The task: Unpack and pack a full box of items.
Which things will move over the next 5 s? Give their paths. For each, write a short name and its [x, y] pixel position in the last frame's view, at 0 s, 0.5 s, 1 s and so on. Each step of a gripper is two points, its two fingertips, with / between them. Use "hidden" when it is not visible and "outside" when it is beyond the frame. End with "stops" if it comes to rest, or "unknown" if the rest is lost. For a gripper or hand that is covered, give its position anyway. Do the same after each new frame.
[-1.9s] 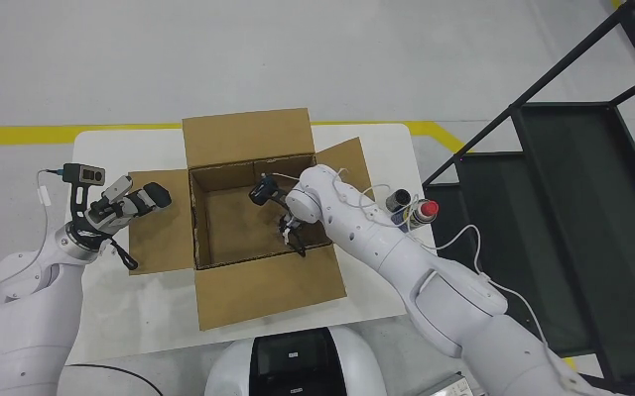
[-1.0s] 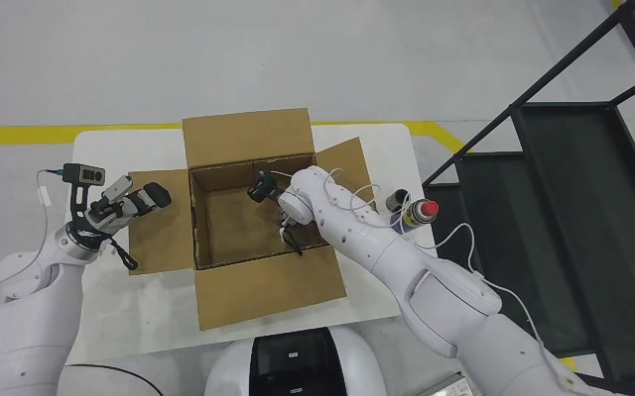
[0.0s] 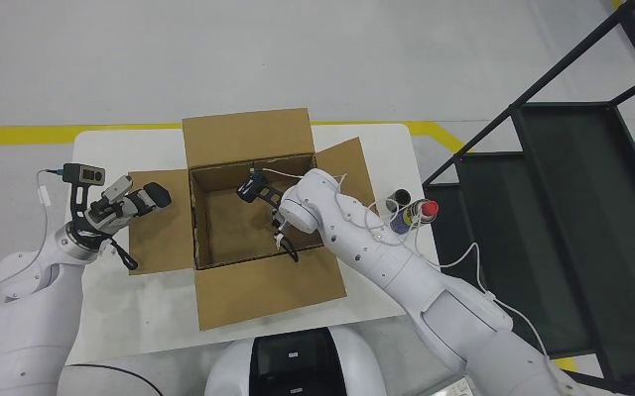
round metal flange: [283, 220] [283, 220] [289, 220] [305, 221] [347, 247] [376, 266] [392, 270] [386, 267] [388, 266] stops
robot's right gripper: [278, 217]/[281, 213] [278, 217]/[281, 213] [272, 221]/[276, 216] [304, 225]/[308, 220] [345, 250]/[350, 245] [375, 271]/[379, 266] [390, 275]/[394, 271] [384, 271]/[388, 267] [384, 271]/[388, 267] [397, 277]/[402, 273] [391, 267]/[395, 265]

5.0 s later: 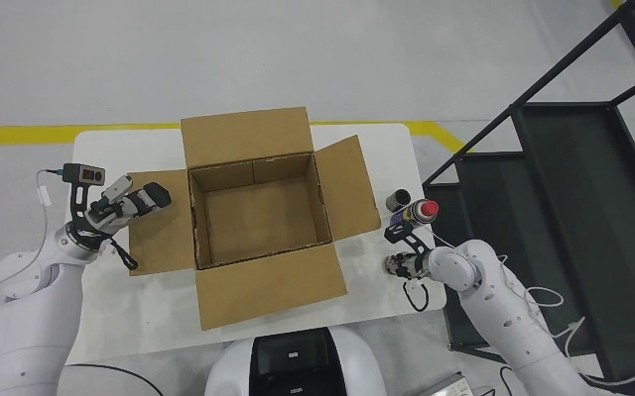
robot's right gripper: [391, 267]/[395, 265] [384, 270]/[388, 267] [373, 276]/[393, 262] [368, 286]/[405, 258] [369, 287]/[405, 259] [369, 287]/[405, 259] [365, 284]/[402, 257] [362, 282]/[397, 259] [368, 277]/[392, 262] [374, 270]/[386, 264] [378, 269]/[386, 265]

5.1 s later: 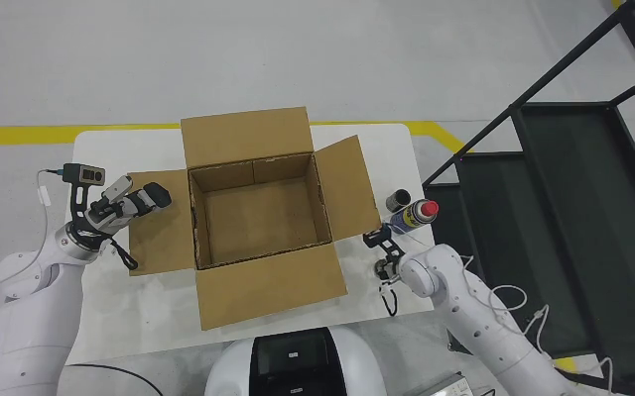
round metal flange: [384, 268] [393, 276] [396, 273] [381, 265] [342, 251] [320, 234] [308, 224] [300, 219] [288, 219] [283, 223] [284, 224]
robot's right gripper: [379, 270]/[386, 266] [388, 278]/[396, 273] [392, 275]/[399, 269] [377, 270]/[384, 261] [337, 253]/[343, 243] [307, 233]/[313, 224] [307, 233]/[312, 223] [297, 225]/[302, 216] [282, 222]/[287, 214] [283, 221]/[289, 214] [264, 233]/[293, 200]

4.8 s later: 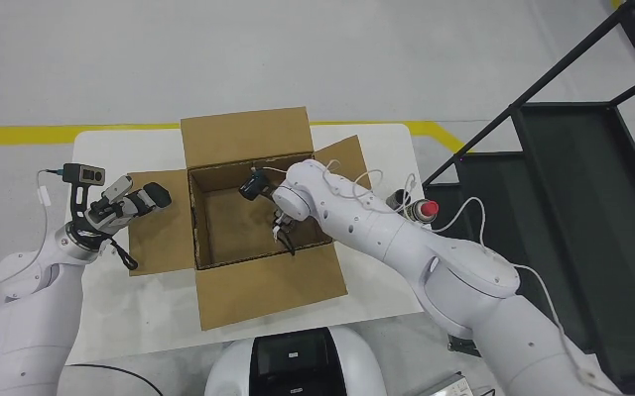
robot's right gripper: [275, 227]/[291, 209] [256, 228]/[291, 186] [310, 223]/[351, 174] [322, 221]/[359, 172] [324, 219]/[362, 172] [377, 209]/[426, 180] [382, 211]/[431, 184] [409, 207]/[460, 186] [410, 228]/[459, 203] [399, 229]/[445, 207] [390, 223]/[434, 202]

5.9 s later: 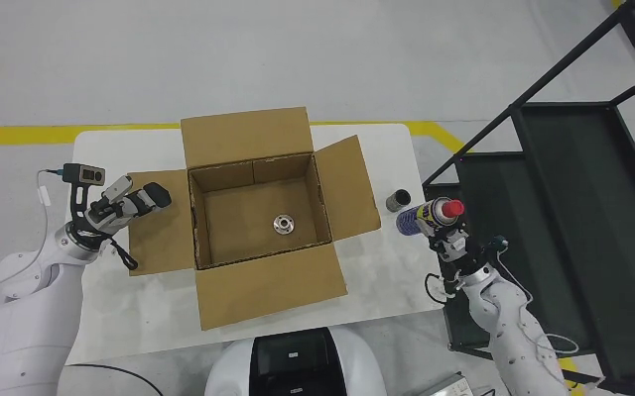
blue spray can with red cap: [430, 216] [383, 210] [336, 204] [327, 202] [317, 201] [281, 197] [262, 201] [262, 209] [260, 216] [252, 220] [251, 221]
robot's right gripper: [416, 217]/[437, 203] [415, 190]/[442, 163] [314, 206]/[334, 180] [311, 207]/[330, 183] [310, 207]/[329, 183] [259, 193]/[275, 173] [244, 198]/[262, 186] [243, 206]/[263, 196] [241, 215]/[272, 200] [224, 208]/[254, 176] [313, 203]/[353, 156]

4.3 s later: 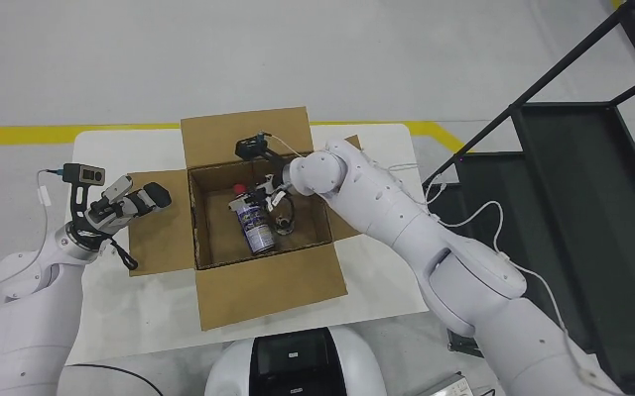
small dark cylinder: hidden hidden hidden hidden [398, 200] [398, 200] [398, 200] [398, 200] [400, 197] [408, 184] [383, 159]
robot's right gripper: [229, 209]/[267, 188] [269, 207]/[299, 158] [362, 196]/[406, 171] [381, 198]/[426, 189] [376, 204]/[421, 195] [379, 205]/[424, 196] [375, 201]/[418, 202] [380, 199]/[413, 201] [389, 198]/[405, 198] [398, 182]/[416, 182] [372, 163]/[395, 155]

